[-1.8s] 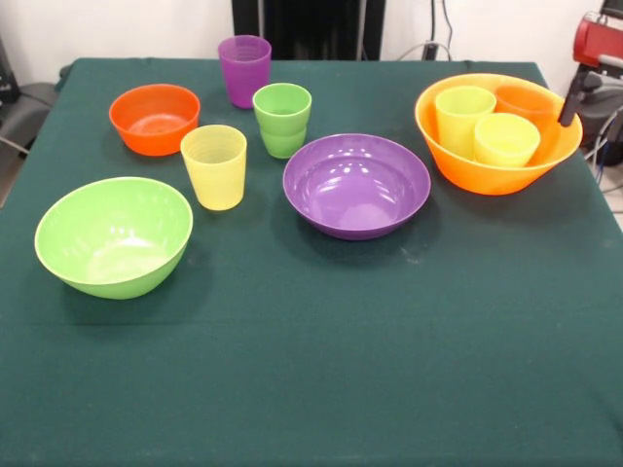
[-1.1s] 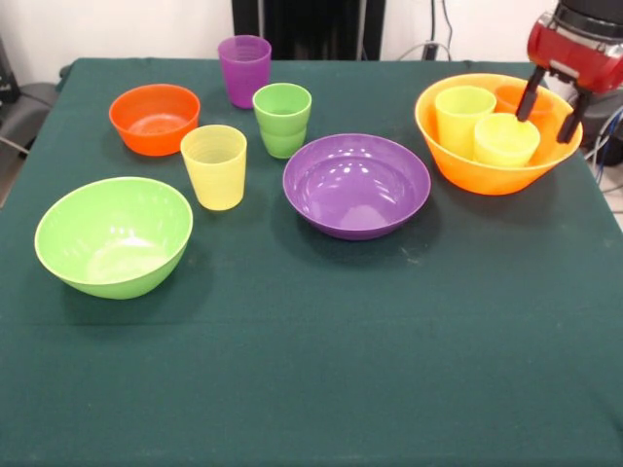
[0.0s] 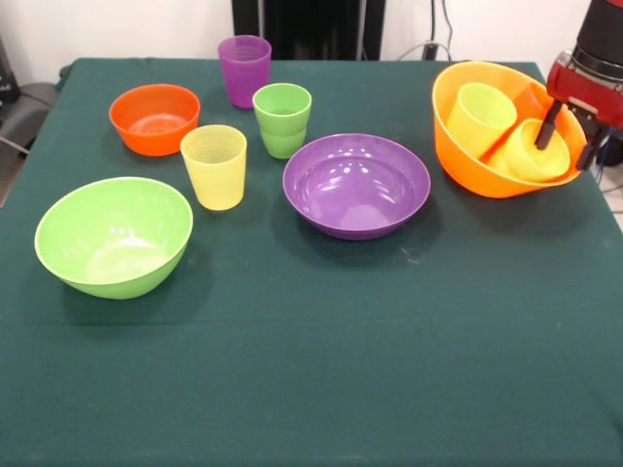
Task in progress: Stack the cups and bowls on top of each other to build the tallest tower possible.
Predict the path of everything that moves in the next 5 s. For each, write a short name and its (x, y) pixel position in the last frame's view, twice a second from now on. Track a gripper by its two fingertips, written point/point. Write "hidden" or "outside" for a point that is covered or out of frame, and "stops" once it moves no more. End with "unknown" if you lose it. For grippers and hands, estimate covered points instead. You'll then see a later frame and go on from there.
large orange bowl: (508, 131) (506, 134) (487, 143) (487, 143) (487, 143) (487, 143) (499, 142) (508, 143) (503, 145) stops
yellow-green cup: (479, 122) (479, 125) (451, 139) (453, 140) (453, 140) (453, 140) (468, 138) (478, 138) (469, 143) stops
ridged yellow cup: (530, 152) (533, 154) (514, 149) (514, 149) (514, 149) (514, 149) (526, 150) (534, 151) (530, 155) stops
orange cup: (527, 120) (526, 121) (482, 121) (484, 121) (484, 121) (484, 121) (492, 121) (501, 121) stops
gripper: (578, 167)/(548, 151) (585, 164)/(555, 148) (580, 131)/(550, 115) (539, 89)/(510, 75) (554, 105)/(525, 90) (560, 128)/(532, 113) (568, 144)/(540, 129) (578, 145)/(549, 131) (575, 137)/(545, 122) (564, 124)/(532, 110) (556, 127)/(524, 113)

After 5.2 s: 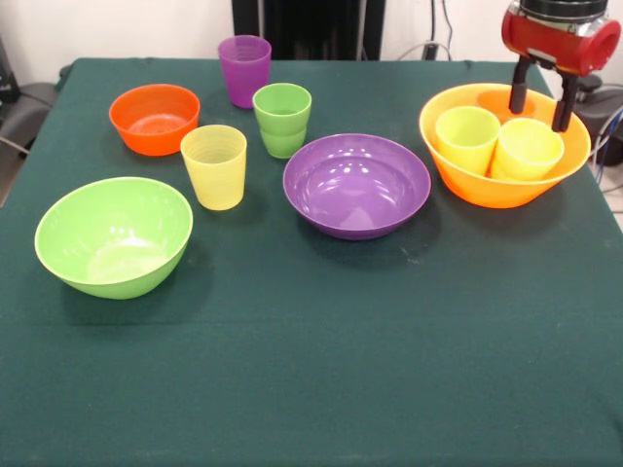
gripper: (556, 128)/(524, 114) (562, 121)/(529, 106) (549, 103)/(514, 87) (517, 116)/(479, 99) (494, 189)/(454, 168) (494, 229)/(456, 207) (538, 226)/(498, 206) (553, 221)/(511, 201) (561, 207)/(517, 188) (591, 173)/(544, 156) (603, 160)/(557, 143)

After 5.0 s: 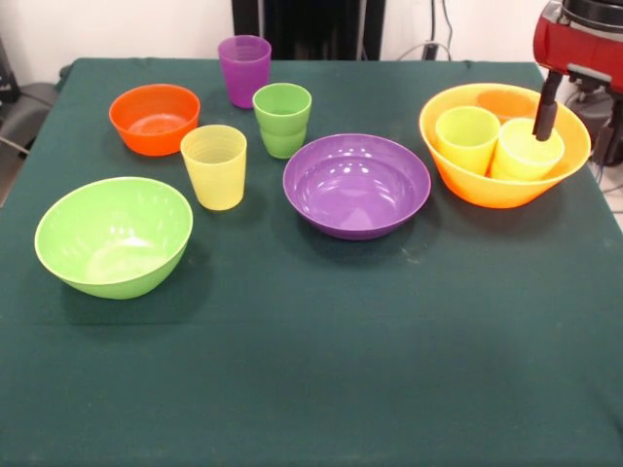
gripper: (602, 160)/(556, 143) (575, 161)/(533, 144) (553, 169)/(514, 152) (546, 182)/(507, 165) (537, 192)/(500, 175) (535, 195)/(499, 178) (533, 199)/(498, 183) (515, 202)/(483, 185) (514, 203)/(483, 186) (514, 200)/(483, 183) (512, 192)/(481, 175)

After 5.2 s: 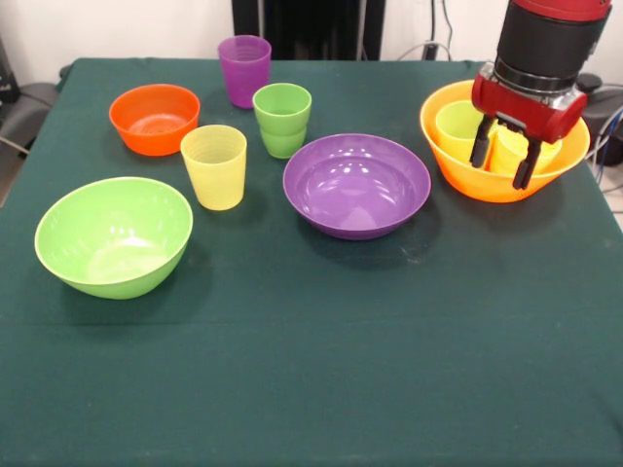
large orange bowl: (503, 140) (503, 140) (503, 140) (503, 140) (503, 139) (503, 139) (503, 138) (501, 138) (492, 138) (479, 139) (475, 146)
yellow-green cup: (466, 137) (466, 137) (466, 137) (466, 137) (466, 137) (466, 137) (465, 136) (463, 136) (451, 141) (433, 154) (427, 163)
ridged yellow cup: (525, 147) (525, 147) (525, 147) (525, 147) (525, 147) (525, 147) (524, 146) (522, 146) (513, 150) (502, 159) (498, 167)
orange cup: (502, 120) (502, 120) (502, 120) (502, 120) (502, 120) (502, 120) hidden hidden hidden (473, 118) (466, 125)
purple bowl: (356, 186) (356, 186) (356, 186) (356, 186) (356, 186) (356, 186) (356, 186) (356, 186) (352, 187) (339, 191) (327, 193)
gripper: (516, 186)/(484, 169) (522, 180)/(490, 163) (523, 180)/(491, 163) (512, 181)/(483, 163) (507, 184)/(482, 166) (505, 194)/(481, 176) (499, 202)/(477, 183) (494, 203)/(472, 184) (486, 209)/(465, 190) (481, 227)/(460, 206) (477, 237)/(455, 215)

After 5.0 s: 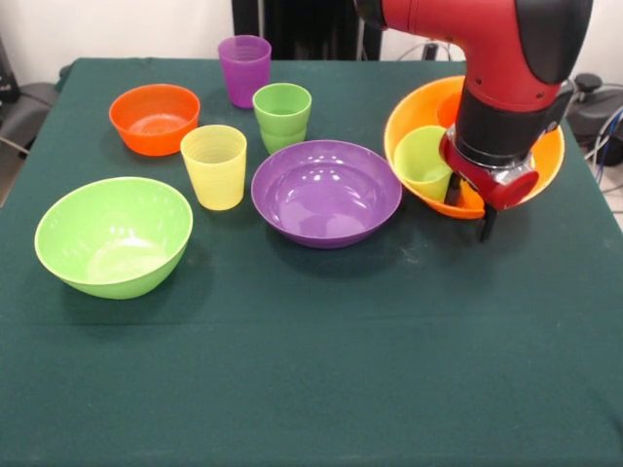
large orange bowl: (474, 147) (484, 154) (491, 155) (491, 155) (491, 155) (491, 155) (491, 155) (491, 155) (491, 155) (491, 155) (481, 154)
yellow-green cup: (426, 163) (446, 155) (456, 161) (455, 161) (454, 161) (454, 161) (458, 161) (458, 162) (458, 163) (458, 163) (453, 166)
ridged yellow cup: (497, 167) (507, 161) (517, 162) (516, 162) (516, 162) (514, 161) stops
orange cup: (465, 125) (473, 132) (477, 134) (477, 134) (477, 134) (478, 134) (483, 133) (485, 133) (485, 133) (485, 133) (467, 132)
gripper: (476, 236)/(454, 214) (511, 203)/(485, 182) (555, 175)/(524, 155) (541, 178)/(511, 158) (510, 191)/(484, 169) (503, 201)/(477, 180) (497, 218)/(472, 197) (496, 222)/(470, 201) (495, 223)/(470, 202) (495, 224)/(469, 203) (492, 226)/(471, 207)

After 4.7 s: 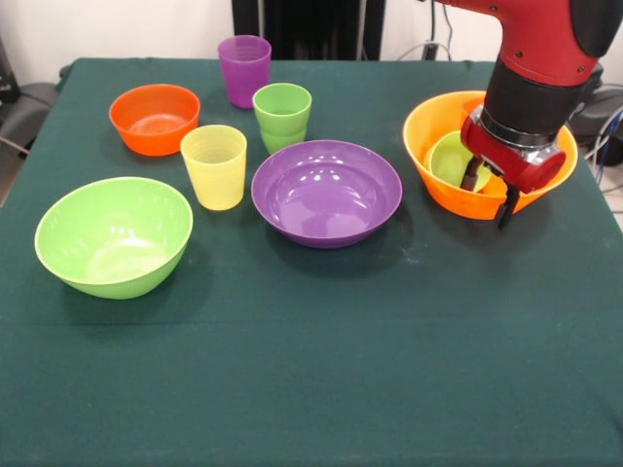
large orange bowl: (491, 155) (475, 154) (470, 155) (468, 157) (463, 169) (456, 187) (449, 202) (445, 213) (442, 221) stops
yellow-green cup: (458, 163) (450, 167) (447, 168) (445, 170) (440, 183) (433, 203) (426, 221) (422, 233) (418, 240) stops
ridged yellow cup: (514, 161) (507, 164) (505, 165) (503, 168) (498, 181) (491, 201) (485, 219) (480, 232) (478, 239) stops
orange cup: (485, 133) (455, 131) (450, 132) (451, 134) (447, 144) (439, 161) (430, 176) (426, 187) stops
purple bowl: (326, 194) (318, 196) (314, 197) (314, 197) (314, 197) (304, 201) (293, 205) (287, 207) stops
pale yellow cup: (215, 166) (215, 166) (215, 166) (215, 166) (215, 166) (210, 165) (204, 164) (202, 163) stops
gripper: (494, 225)/(469, 204) (488, 218)/(479, 210) (488, 218)/(479, 211) (485, 219)/(477, 212) (481, 237)/(472, 229) (477, 261)/(467, 253) (472, 277)/(462, 268) (468, 291)/(458, 282) (477, 308)/(452, 287) (474, 317)/(445, 291) (474, 315)/(445, 289)

